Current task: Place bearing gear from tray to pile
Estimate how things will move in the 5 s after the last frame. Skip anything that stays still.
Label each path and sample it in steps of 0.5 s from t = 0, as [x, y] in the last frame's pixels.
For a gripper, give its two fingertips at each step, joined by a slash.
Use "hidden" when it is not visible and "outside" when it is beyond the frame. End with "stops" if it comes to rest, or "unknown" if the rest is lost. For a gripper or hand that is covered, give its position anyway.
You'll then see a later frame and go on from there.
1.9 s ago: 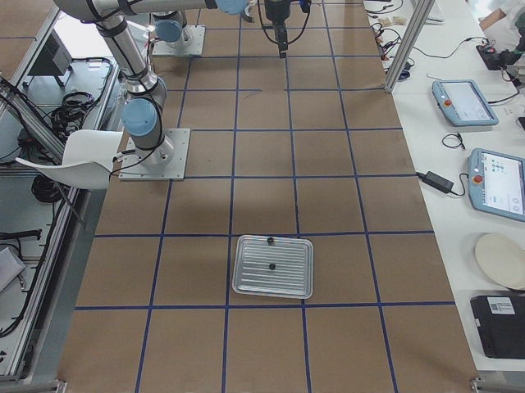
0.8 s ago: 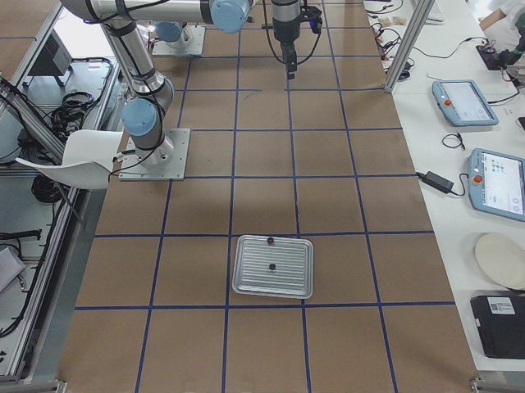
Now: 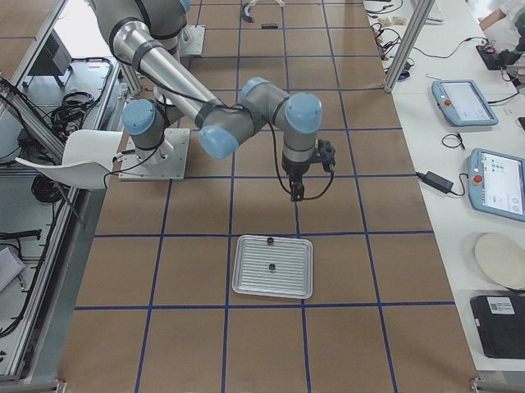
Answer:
small black bearing gear: [272, 266] [272, 266] [272, 266] hidden hidden hidden hidden hidden [290, 120] [276, 79] [272, 81]
robot's right gripper: [291, 190]/[295, 215] [282, 241]/[287, 267] [276, 251]/[280, 275] [268, 259]/[271, 275] [269, 262]/[271, 275] [270, 266]/[271, 273] [277, 253]/[279, 259] [294, 171]/[296, 176] [290, 104]/[292, 108] [272, 75]/[272, 79] [274, 73]/[276, 81]

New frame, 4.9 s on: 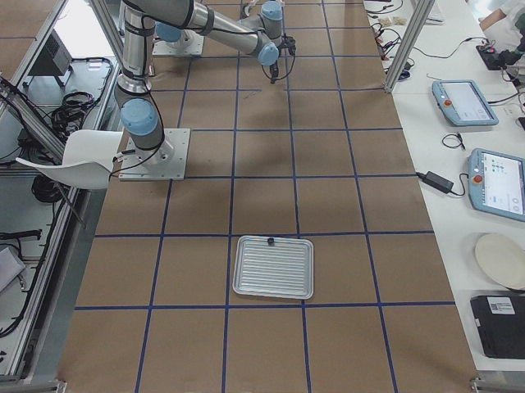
small black bearing gear: [272, 81] hidden hidden hidden [272, 81] [273, 78] [275, 75] [276, 68] [280, 42] [283, 16] [270, 10]
small black bearing gear: [271, 241] [271, 241] [271, 241] [271, 241] [271, 241] [271, 241] [271, 241] [271, 239] [276, 227] [280, 215] [300, 136]
robot's left gripper: outside/[272, 2] [272, 2]/[273, 12] [274, 33]/[273, 43] [273, 56]/[270, 67] [271, 68]/[268, 79] [271, 76]/[269, 85] [271, 81]/[270, 83] [277, 67]/[276, 70] [285, 31]/[285, 34] [278, 13]/[277, 16] [268, 10]/[267, 12]
robot's right gripper: [271, 73]/[272, 80] [286, 80]/[295, 93] [285, 118]/[301, 131] [271, 173]/[293, 186] [264, 227]/[288, 235] [263, 243]/[288, 246] [259, 241]/[283, 243] [265, 242]/[278, 243] [271, 241]/[278, 242] [283, 200]/[290, 203] [298, 136]/[303, 139]

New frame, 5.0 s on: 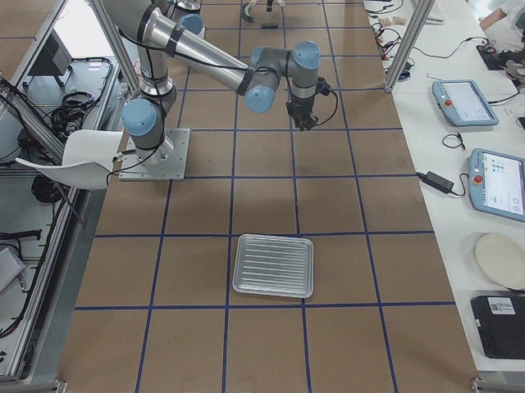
small black bearing gear: [302, 129] [287, 94] [276, 89] [266, 87] [263, 86] [263, 86] [263, 86] [263, 86] [263, 86] [263, 86] hidden
robot's left gripper: [267, 10]/[267, 12] [266, 13]/[266, 15] [269, 7]/[267, 14] [277, 3]/[276, 12] [282, 12]/[281, 21] [277, 34]/[274, 45] [269, 58]/[265, 69] [268, 70]/[263, 82] [266, 77]/[261, 88] [265, 83]/[262, 88] [269, 82]/[268, 85]
robot's right gripper: [298, 130]/[303, 134] [280, 86]/[282, 90] [267, 79]/[268, 83] [270, 76]/[271, 83] [287, 67]/[291, 81] [285, 55]/[288, 71] [284, 44]/[287, 60] stops

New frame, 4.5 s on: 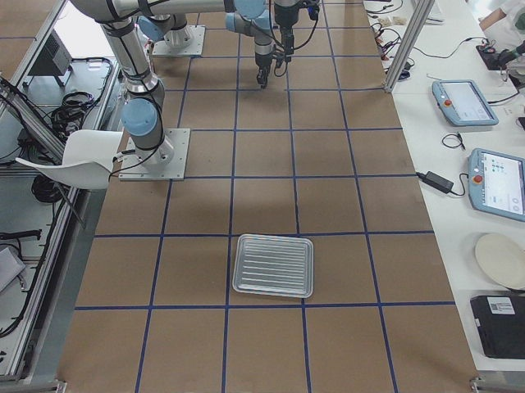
robot's left gripper: [265, 83]/[262, 88] [269, 82]/[268, 85] [281, 58]/[280, 61] [283, 28]/[283, 30] [275, 12]/[275, 15] [268, 9]/[268, 11] [267, 12]/[266, 15] [267, 12]/[266, 15] [269, 5]/[268, 12] outside/[275, 5] outside/[279, 1]

